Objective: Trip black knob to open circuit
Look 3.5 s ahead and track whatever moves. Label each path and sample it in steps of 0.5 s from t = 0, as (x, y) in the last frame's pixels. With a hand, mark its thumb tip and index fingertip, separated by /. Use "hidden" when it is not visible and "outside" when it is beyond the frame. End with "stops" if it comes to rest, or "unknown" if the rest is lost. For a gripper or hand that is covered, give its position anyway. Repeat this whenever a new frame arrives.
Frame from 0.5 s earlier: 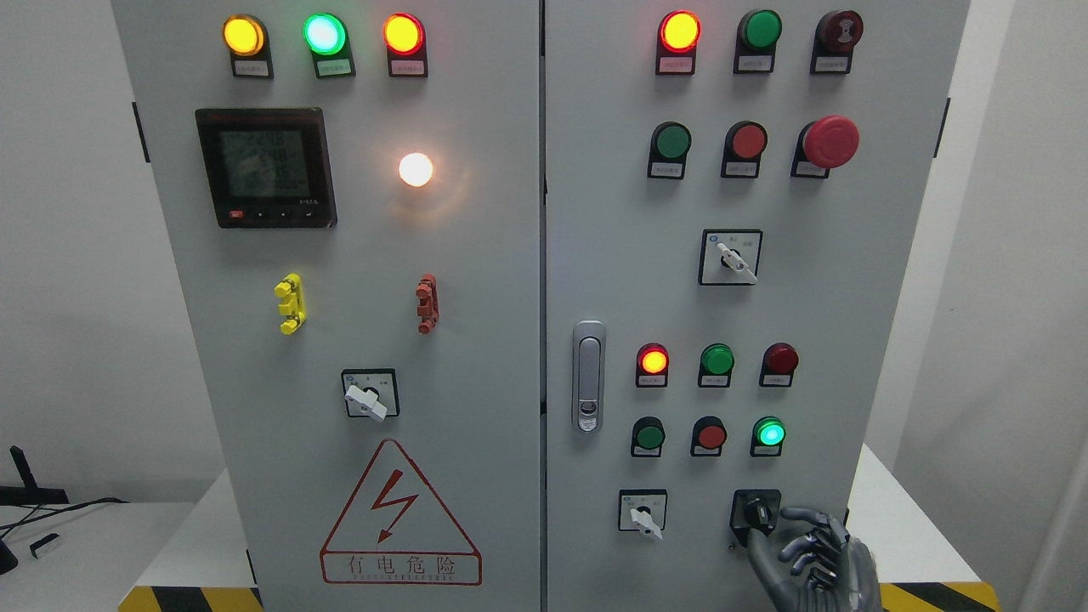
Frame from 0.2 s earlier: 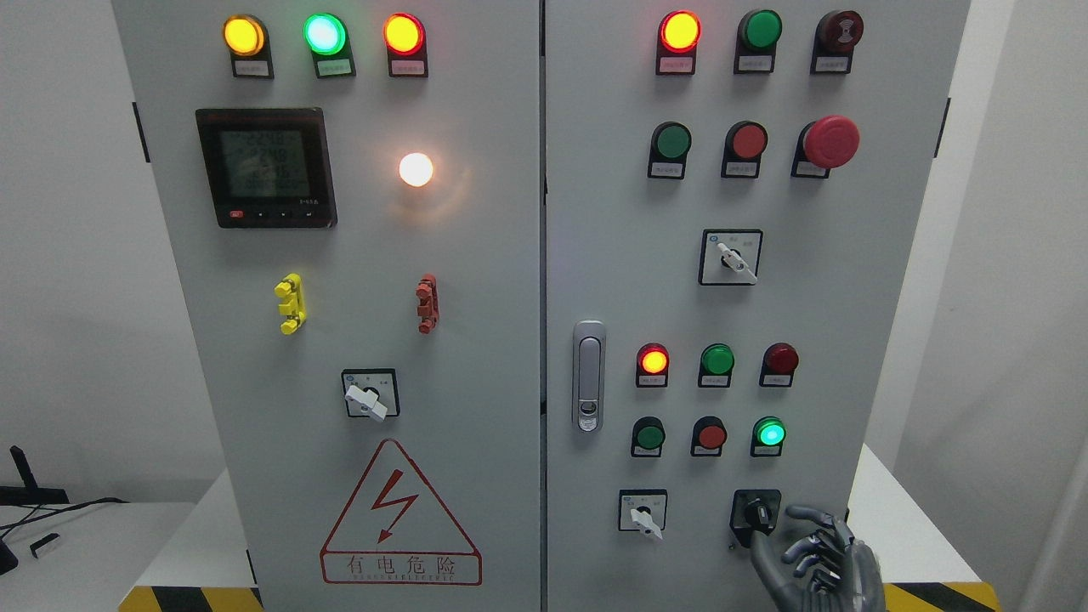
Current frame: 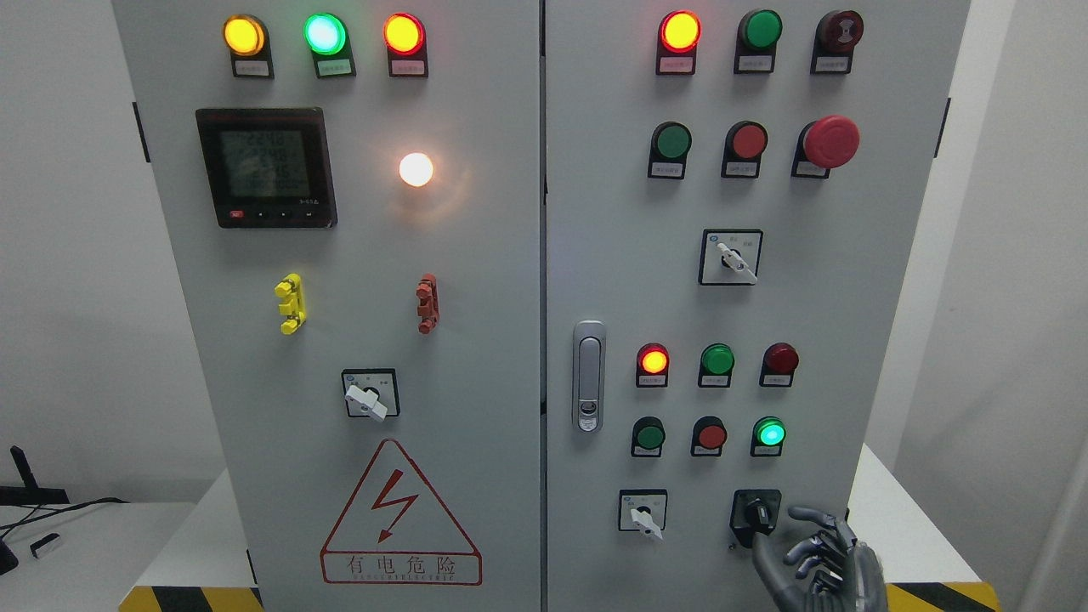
robot hand: (758, 537)/(791, 510) (766, 566)/(794, 533) (774, 595)/(797, 557) (779, 610)/(799, 571) outside outside outside outside

